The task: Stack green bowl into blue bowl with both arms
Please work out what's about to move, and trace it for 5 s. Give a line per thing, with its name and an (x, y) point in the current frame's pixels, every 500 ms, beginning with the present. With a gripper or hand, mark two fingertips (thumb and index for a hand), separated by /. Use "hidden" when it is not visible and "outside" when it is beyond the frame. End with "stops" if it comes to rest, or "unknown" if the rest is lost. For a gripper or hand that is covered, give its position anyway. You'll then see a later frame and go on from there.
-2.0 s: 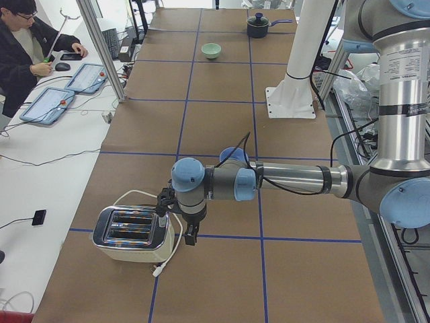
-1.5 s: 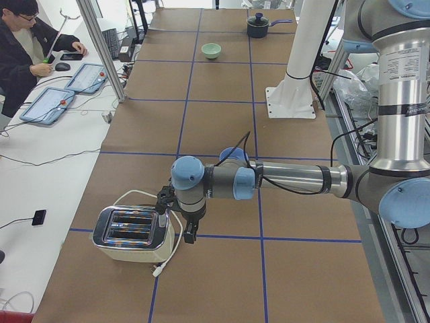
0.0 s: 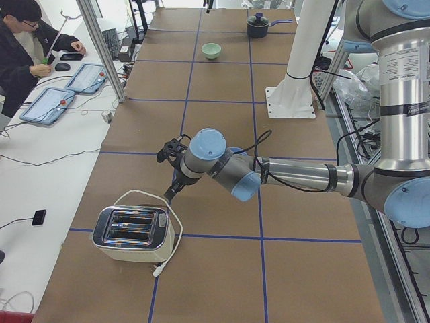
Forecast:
blue bowl: (234, 159) (234, 159) (234, 159) (234, 159) (232, 157) (225, 142) (212, 113) (212, 106) (211, 100) (211, 96) (211, 96)
left gripper: (167, 199)/(170, 194) (185, 193)/(188, 188) (204, 187)/(207, 182) (222, 181)/(224, 176) (223, 174)/(225, 170) (218, 155)/(220, 153) (206, 124)/(208, 122) (206, 116)/(207, 114) (206, 108)/(207, 106) (204, 103)/(204, 101) (196, 105)/(198, 102)

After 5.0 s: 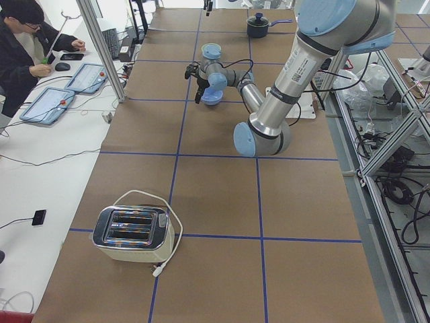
green bowl: (211, 50) (211, 50) (211, 50) (211, 50) (211, 50) (211, 50) (210, 51) (205, 60) (198, 71) (200, 80) (207, 88)
left gripper: (197, 103)/(198, 100) (184, 144)/(186, 140) (171, 186)/(173, 181) (159, 226)/(162, 221) (168, 239)/(170, 234) (176, 253)/(179, 248) (177, 254)/(180, 249) (179, 256)/(182, 250) (182, 258)/(185, 252) (185, 260)/(188, 254) (188, 262)/(191, 257)
right gripper: (208, 16)/(208, 14) (211, 23)/(211, 20) (214, 29)/(214, 26) (216, 35)/(217, 33) (213, 42)/(213, 39) (209, 48)/(209, 45) (208, 46)/(209, 45) (205, 55)/(206, 53) (201, 66)/(202, 64) (204, 74)/(204, 72) (210, 82)/(211, 80)

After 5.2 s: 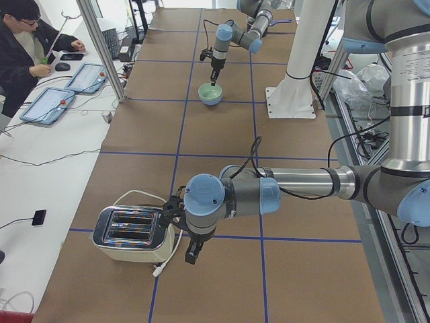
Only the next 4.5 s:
left gripper: (190, 263)/(192, 258) (191, 264)/(193, 258) (192, 264)/(194, 259) (192, 261)/(194, 255) (190, 248)/(192, 243) (188, 236)/(190, 230) (191, 238)/(192, 233) (194, 243)/(196, 238) (197, 246)/(198, 241) (199, 247)/(200, 242)
right gripper: (213, 85)/(214, 83) (206, 79)/(206, 76) (198, 72)/(199, 69) (196, 59)/(196, 57) (202, 34)/(203, 32) (209, 9)/(210, 7) outside outside outside outside
hand on the left: (50, 65)/(52, 69) (46, 62)/(51, 68) (43, 59)/(50, 67) (41, 58)/(50, 67) (44, 61)/(50, 67) (47, 64)/(50, 68) (47, 63)/(49, 67) (46, 63)/(49, 67) (44, 61)/(48, 66) (42, 60)/(46, 65)

